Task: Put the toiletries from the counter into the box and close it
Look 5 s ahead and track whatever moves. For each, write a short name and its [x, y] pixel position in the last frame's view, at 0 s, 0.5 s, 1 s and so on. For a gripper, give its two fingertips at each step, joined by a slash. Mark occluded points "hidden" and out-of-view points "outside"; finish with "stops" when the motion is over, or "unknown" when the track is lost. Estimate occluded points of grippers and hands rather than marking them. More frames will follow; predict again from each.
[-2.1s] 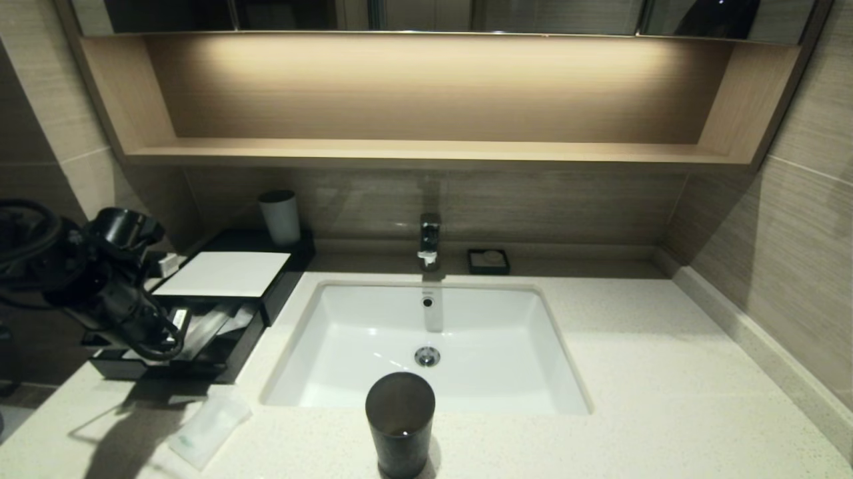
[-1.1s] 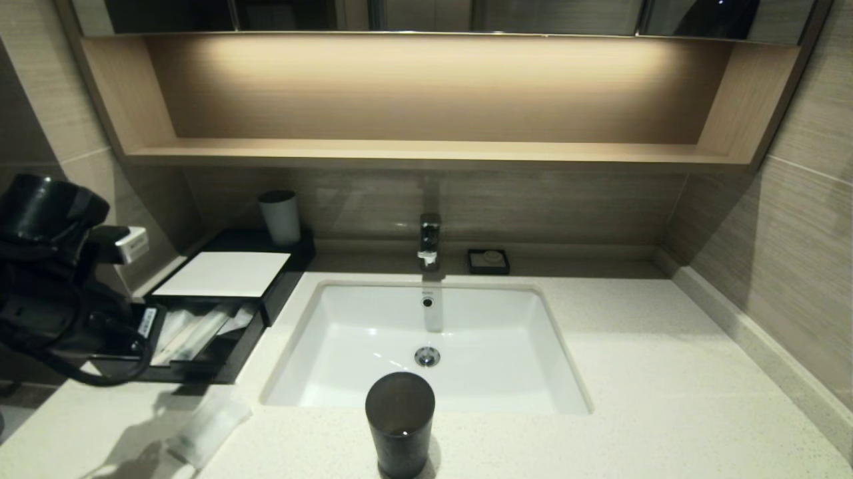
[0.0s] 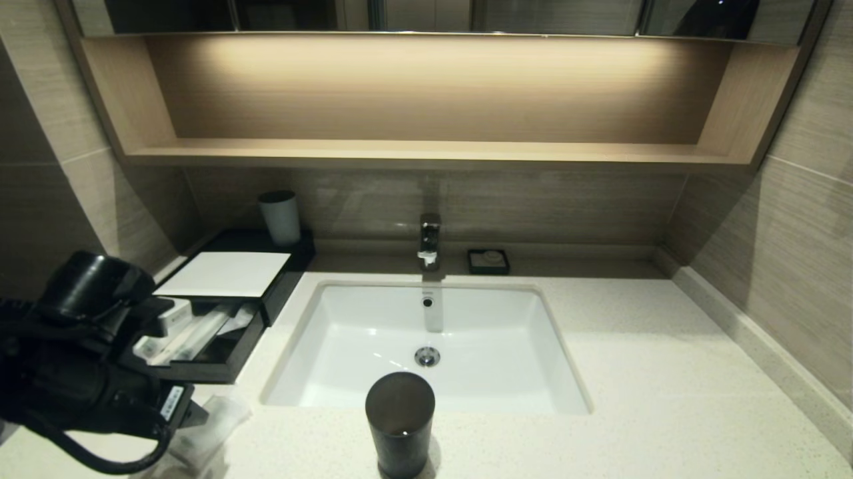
translucent white toiletry packet: [209, 430] [209, 430] [209, 430] [209, 430] [209, 430] [210, 429] [212, 426] [212, 422] [206, 417] [206, 387] [204, 347]
robot's left gripper: [148, 408]/[202, 418] [156, 417]/[223, 429] [163, 416]/[234, 428] [168, 415]/[239, 426] [173, 412]/[243, 423] [177, 415]/[246, 426] [193, 419]/[229, 424] [210, 422]/[212, 422] [203, 416]/[205, 417] [208, 381]/[210, 382] [207, 346]/[208, 346]

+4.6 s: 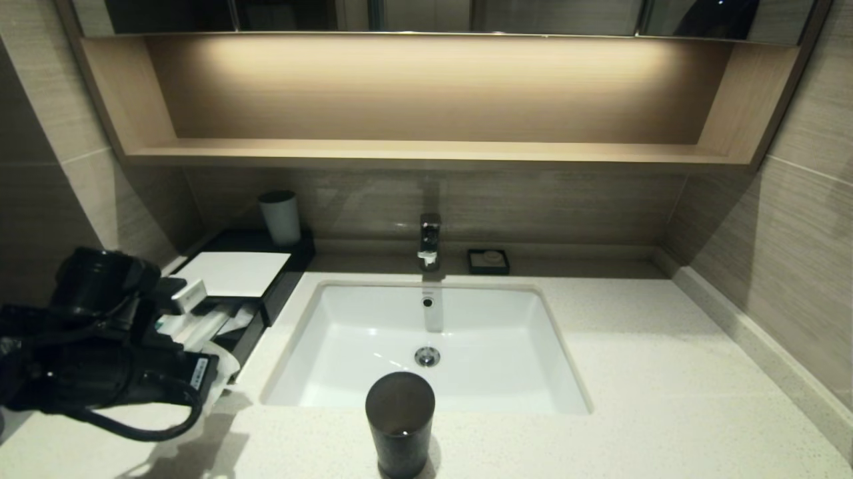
translucent white toiletry packet: [207, 381] [203, 338] [199, 311] [204, 304] [210, 315] [211, 325] [209, 331] [206, 335] stops
robot's left gripper: [209, 375]/[210, 375] [203, 336]/[205, 337] [196, 305]/[198, 306] [202, 304]/[203, 304] [209, 306]/[211, 306] [205, 309]/[207, 309] [207, 317]/[208, 317] [206, 324]/[208, 325] [203, 326]/[205, 326] [202, 330]/[204, 330] [183, 325]/[210, 326]

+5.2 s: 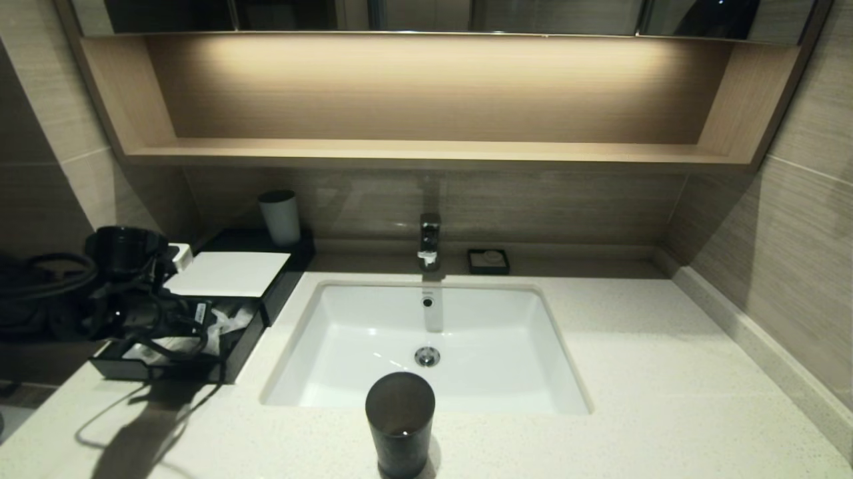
robot's left gripper: [173, 320]/[213, 322] [161, 307]/[218, 308] [185, 306]/[214, 306] [203, 310]/[205, 310] [205, 320]/[206, 320] [204, 326]/[205, 326] [194, 305]/[196, 305] [192, 325]/[193, 325] [194, 333]/[196, 333] [197, 338]/[199, 338] [199, 340]/[200, 340]

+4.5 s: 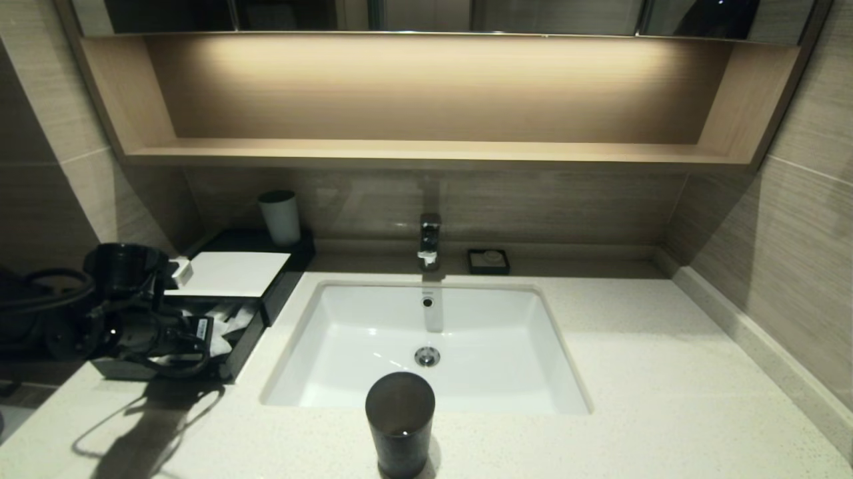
translucent white toiletry packet: [201, 339] [202, 339] [203, 338] [204, 338] [204, 338] [204, 338] [204, 338] [204, 338] [206, 336] [209, 332] [213, 326]
black box drawer: [185, 341] [185, 341] [185, 341] [185, 341] [185, 341] [185, 341] [185, 341] [185, 341] [187, 338] [191, 333] [196, 326]
robot's left gripper: [197, 339]/[199, 338] [199, 340]/[200, 340] [198, 329]/[200, 329] [178, 322]/[180, 322] [140, 346]/[142, 346] [129, 376]/[131, 376] [134, 386]/[136, 385] [143, 378]/[145, 378] [150, 371]/[152, 371] [156, 366]/[158, 366] [166, 360]/[167, 360]

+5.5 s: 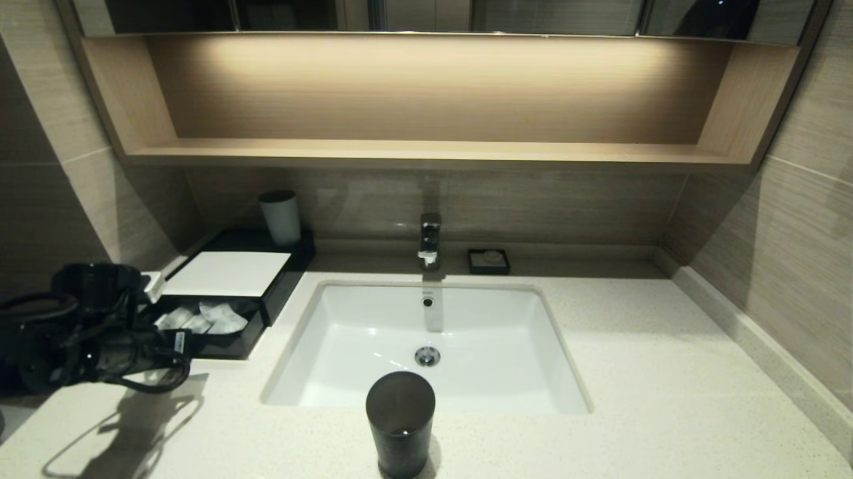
translucent white toiletry packet: [217, 319] [221, 316] [225, 312] [227, 310] stops
black box drawer: [201, 319] [205, 314] [209, 309] [211, 307] [212, 306] stops
robot's left gripper: [175, 349]/[177, 348] [185, 342]/[186, 342] [188, 334]/[190, 334] [192, 327]/[193, 327] [194, 320]/[196, 320] [186, 299]/[187, 298] [186, 324]/[188, 324] [189, 338]/[191, 338] [193, 341]/[195, 341] [195, 336]/[196, 335] [196, 327]/[198, 327]

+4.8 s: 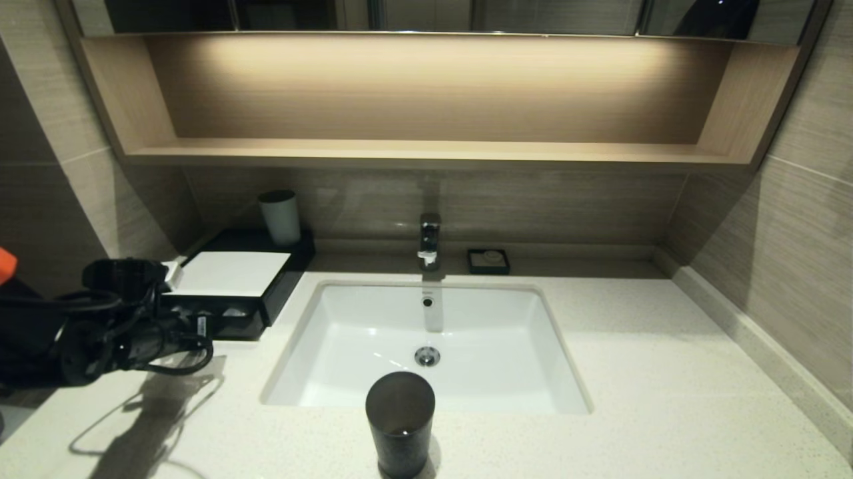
robot's left gripper: [195, 332]/[197, 331] [197, 322]/[199, 322] [195, 328]/[197, 327] [197, 332]/[198, 332] [198, 329]/[200, 329] [200, 323]/[201, 323] [201, 315]/[202, 315] [202, 314]/[203, 314] [199, 310]/[201, 310] [179, 302]/[181, 302] [166, 277]/[168, 277]

